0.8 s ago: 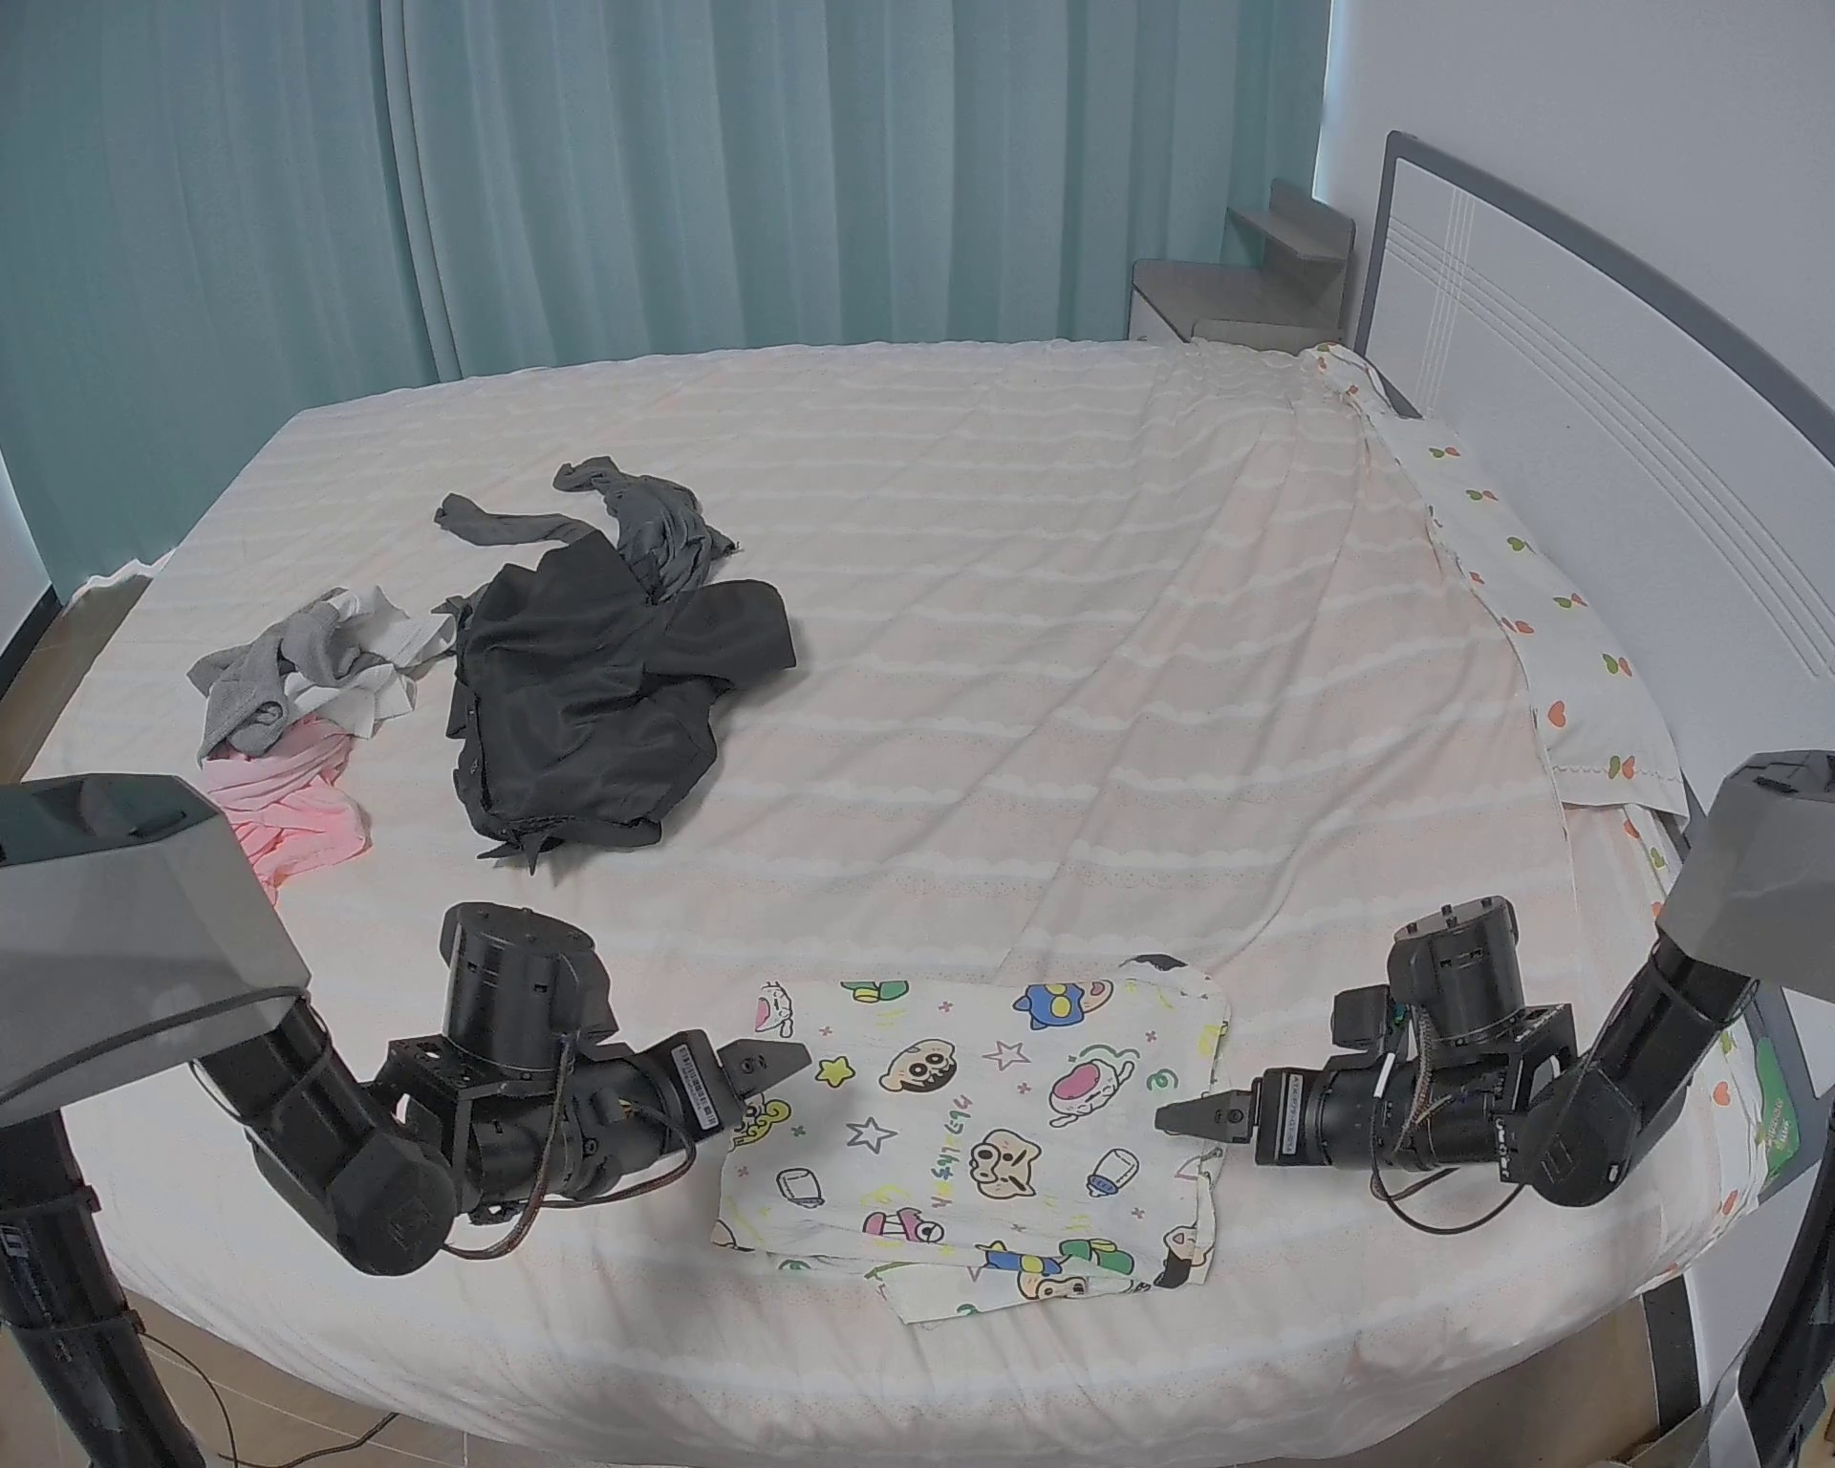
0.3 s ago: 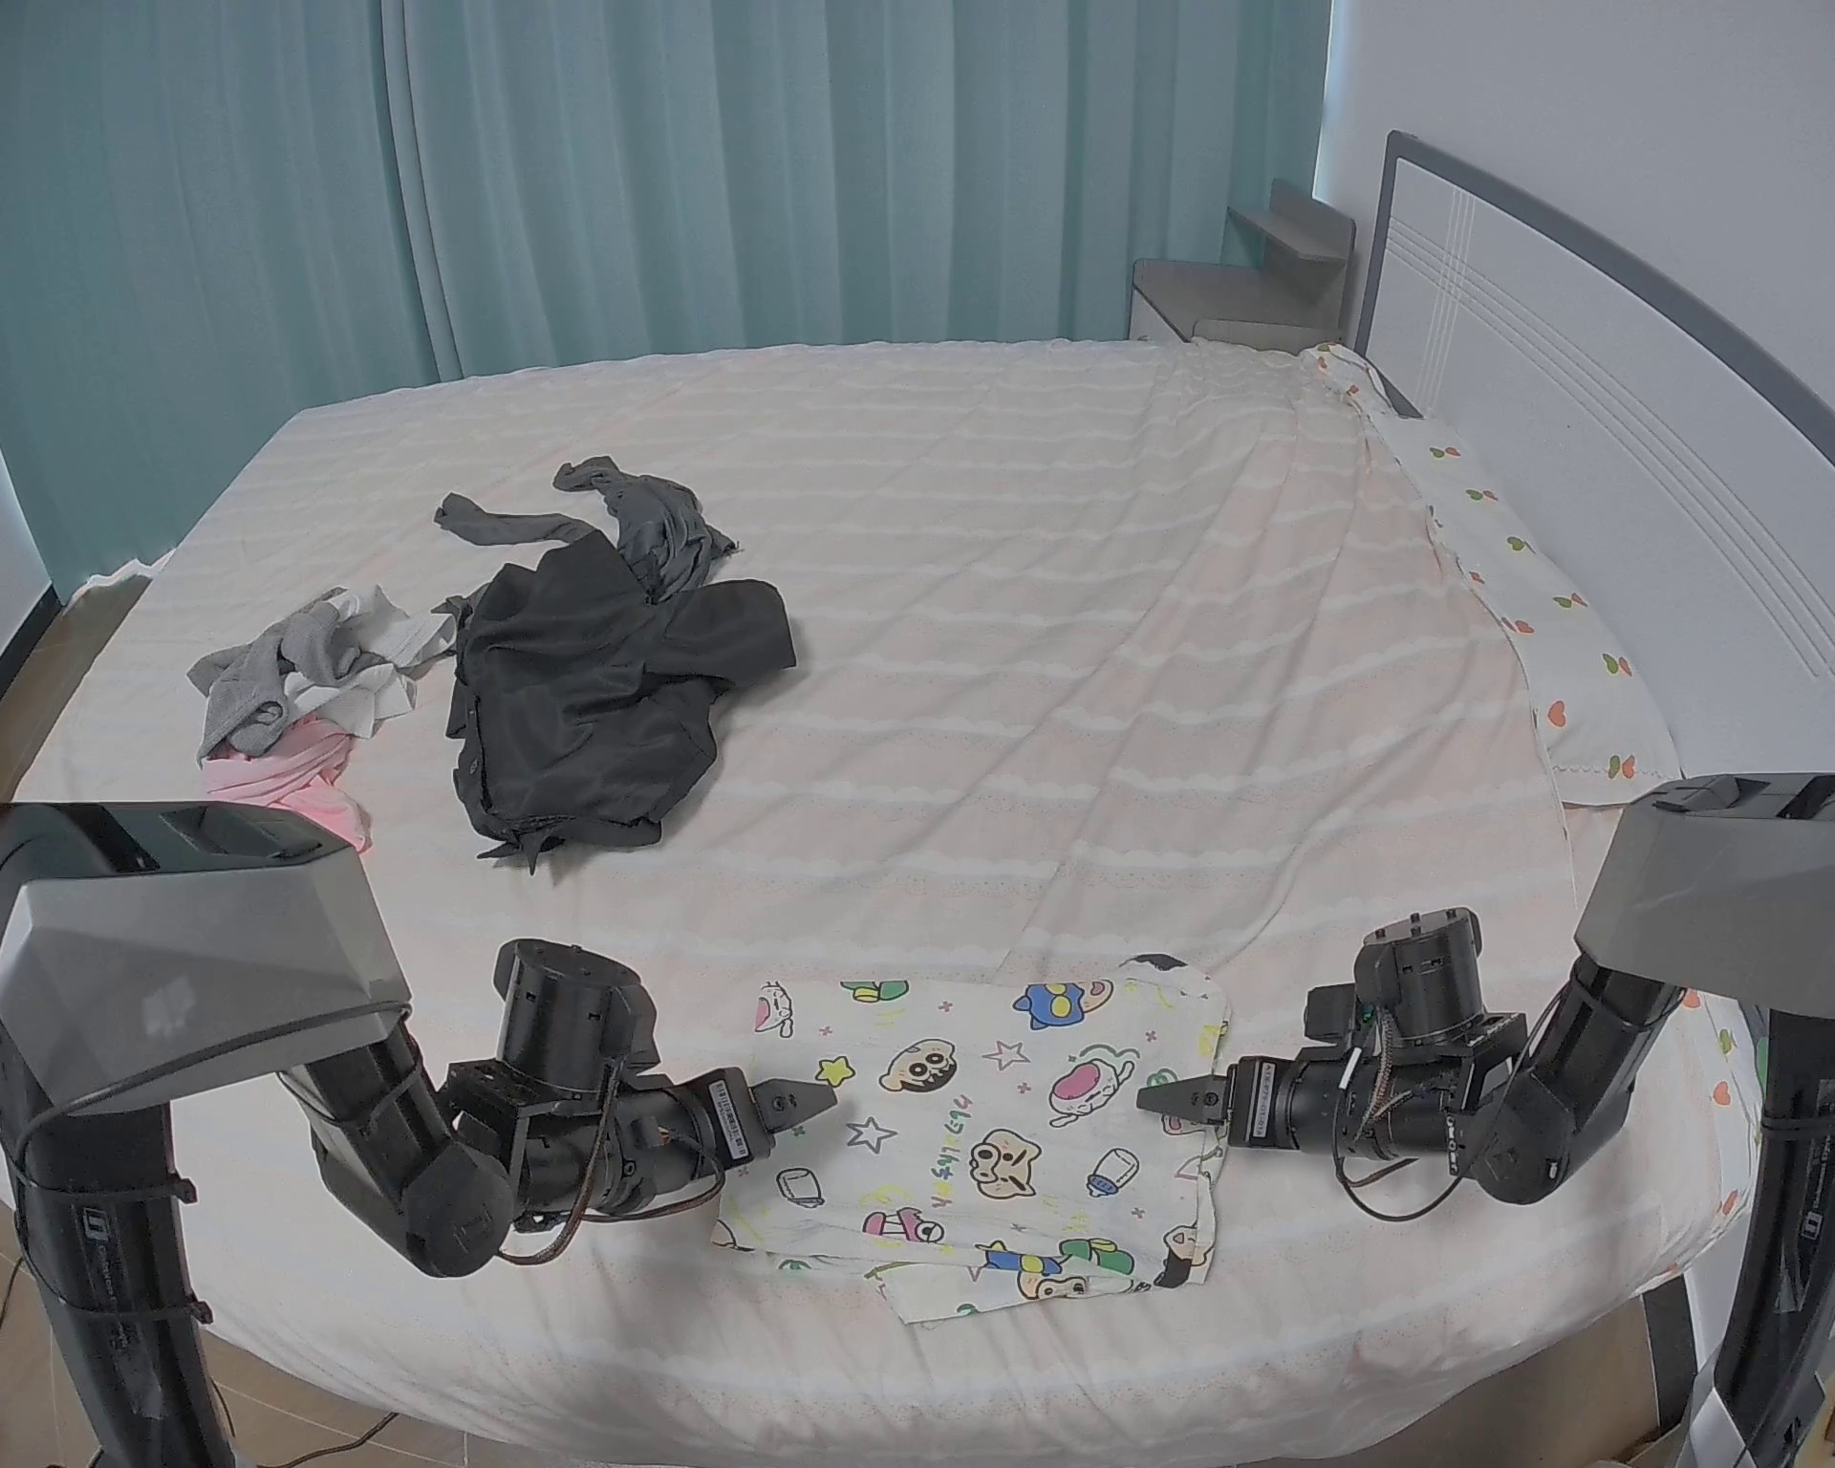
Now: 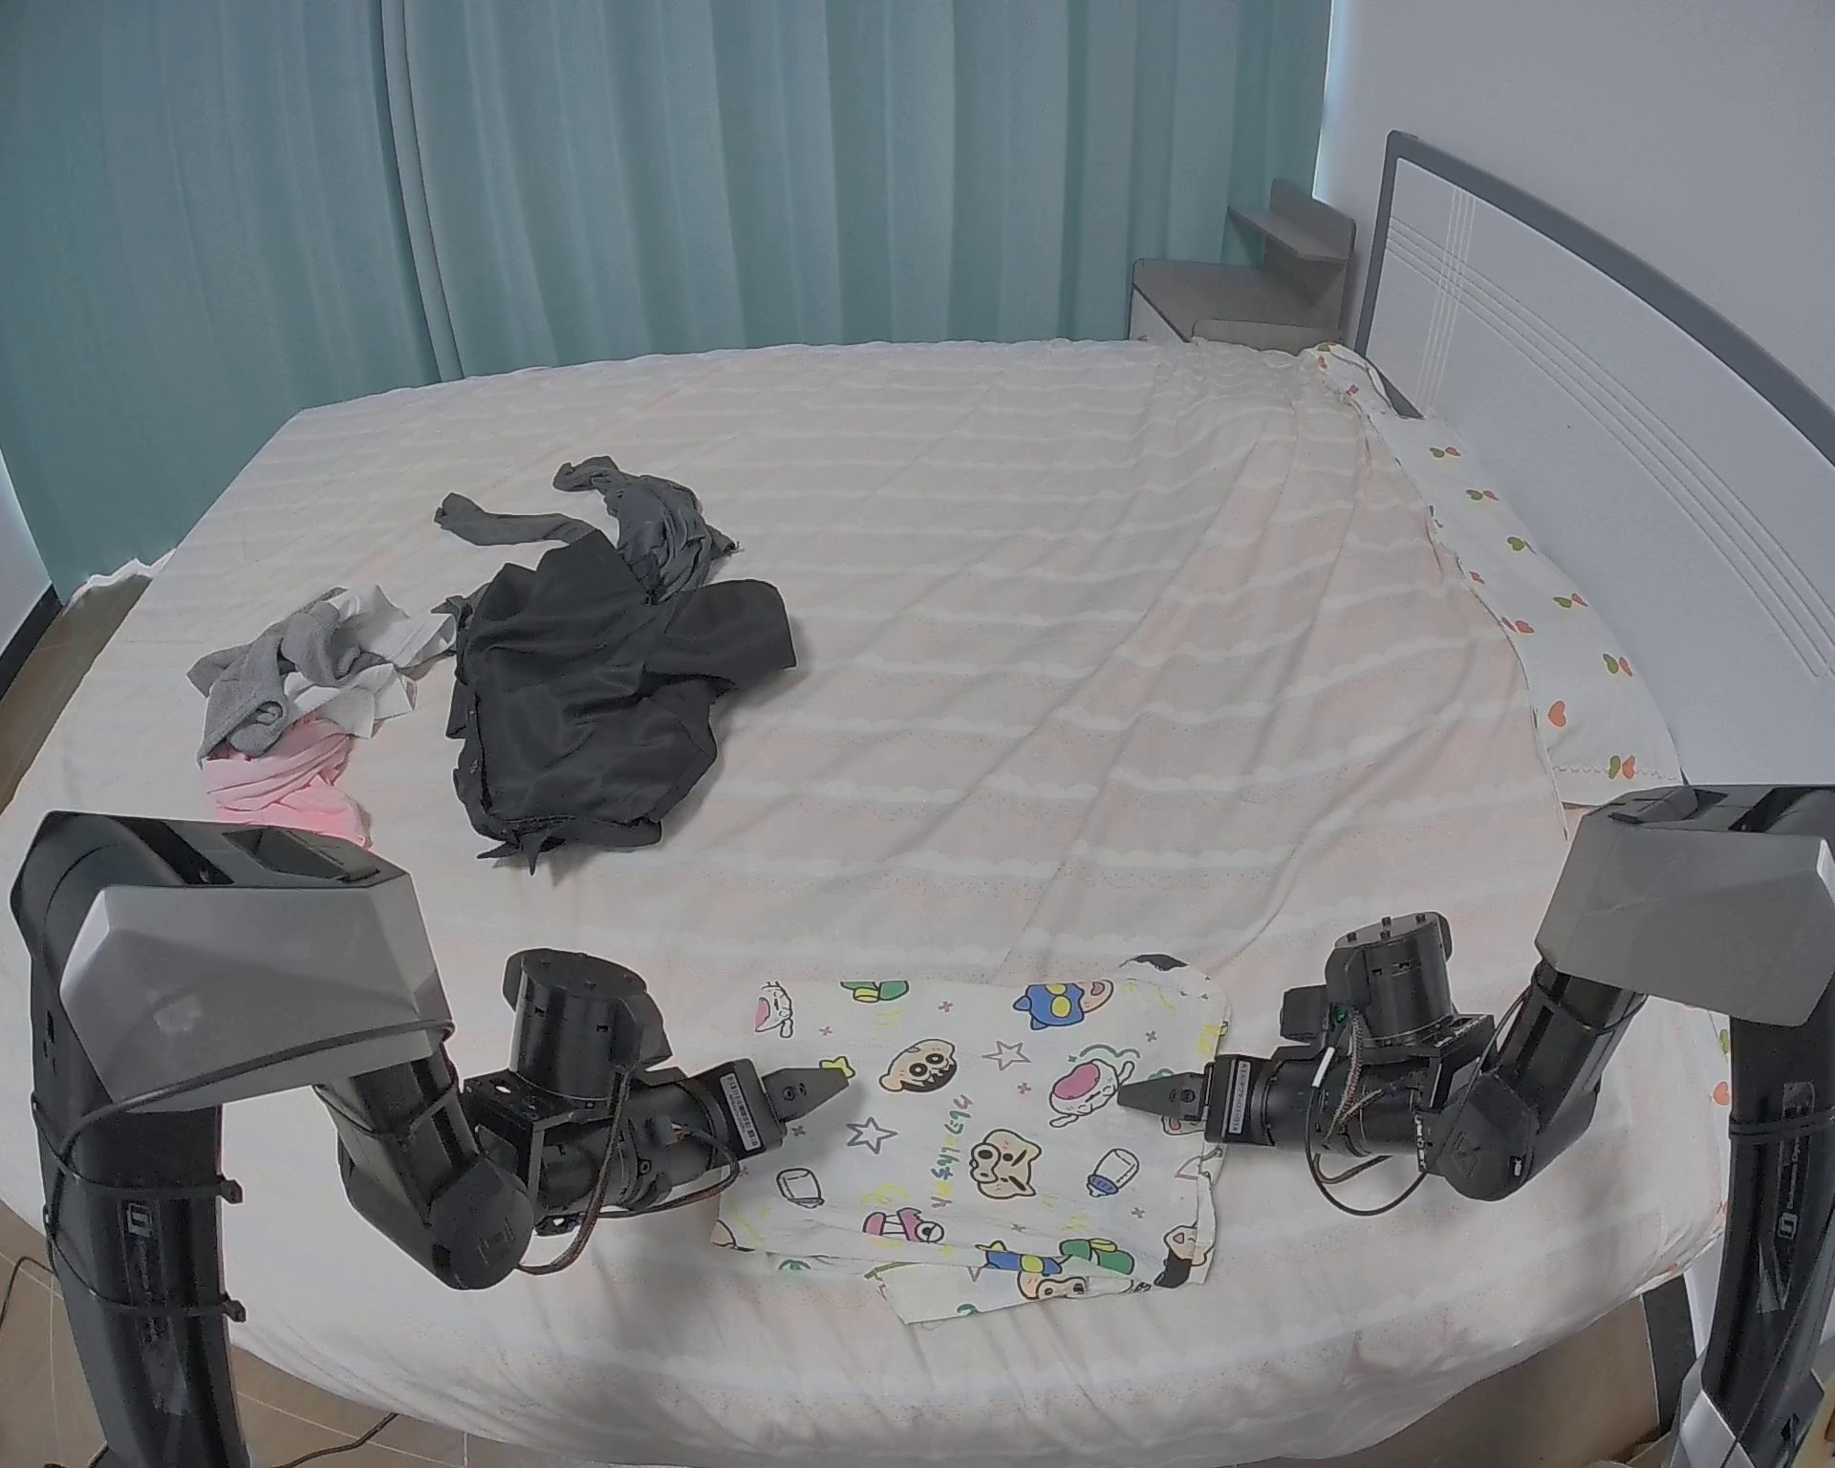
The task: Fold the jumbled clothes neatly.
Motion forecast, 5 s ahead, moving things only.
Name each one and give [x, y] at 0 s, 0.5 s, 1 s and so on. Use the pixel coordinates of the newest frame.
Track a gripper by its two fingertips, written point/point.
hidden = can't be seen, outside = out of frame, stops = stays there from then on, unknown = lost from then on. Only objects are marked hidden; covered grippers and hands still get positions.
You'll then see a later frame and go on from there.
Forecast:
robot's left gripper: [726, 1113]/[834, 1071] [742, 1134]/[846, 1092] [796, 1125]/[803, 1123] [788, 1094]/[794, 1091] [782, 1086]/[789, 1083] [771, 1079]/[777, 1076] [752, 1074]/[759, 1071] [749, 1078]/[756, 1075] [746, 1092]/[752, 1089] [736, 1099]/[763, 1088] [685, 1105]/[793, 1060]
robot's right gripper: [1121, 1080]/[1218, 1092] [1085, 1074]/[1179, 1090] [1120, 1094]/[1126, 1094] [1119, 1092]/[1125, 1093] [1116, 1091]/[1122, 1091] [1089, 1085]/[1096, 1085] [1070, 1089]/[1076, 1090] [1069, 1088]/[1075, 1089] [1074, 1081]/[1080, 1081] [1067, 1091]/[1091, 1093] [1072, 1085]/[1167, 1092]

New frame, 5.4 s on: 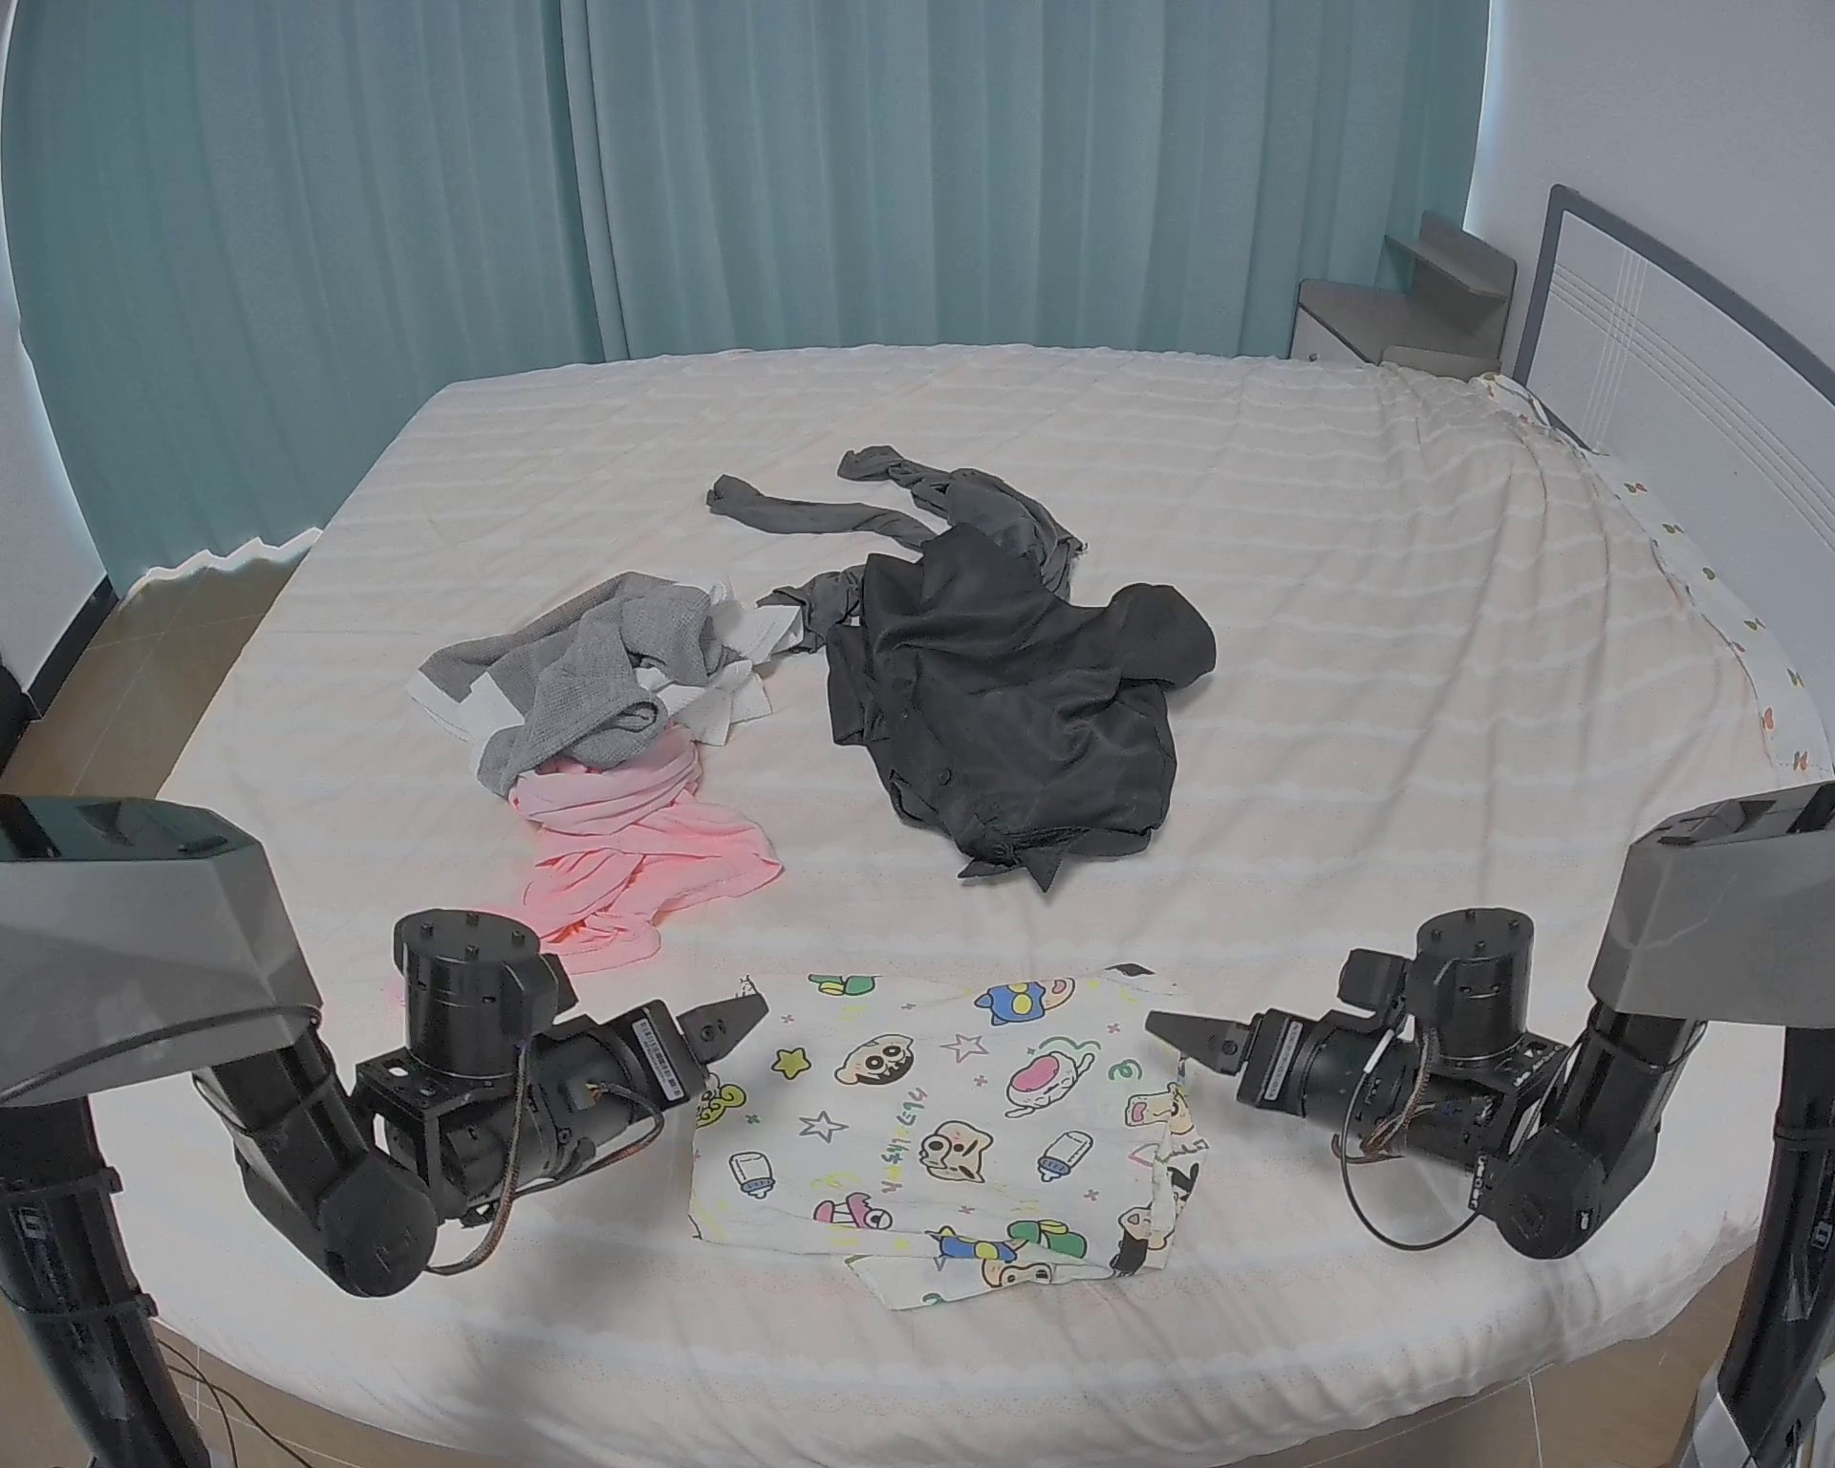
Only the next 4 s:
robot's left gripper: [641, 1050]/[752, 999] [522, 959]/[645, 892] [303, 899]/[448, 818] outside/[56, 839] outside outside [4, 1199]/[104, 1226] [90, 1224]/[224, 1315] [39, 1213]/[163, 1263]
robot's right gripper: [1152, 1006]/[1244, 1031] [1272, 898]/[1361, 941] [1524, 846]/[1610, 896] [1792, 948]/outside outside [1785, 1202]/outside [1744, 1213]/[1833, 1156] stops

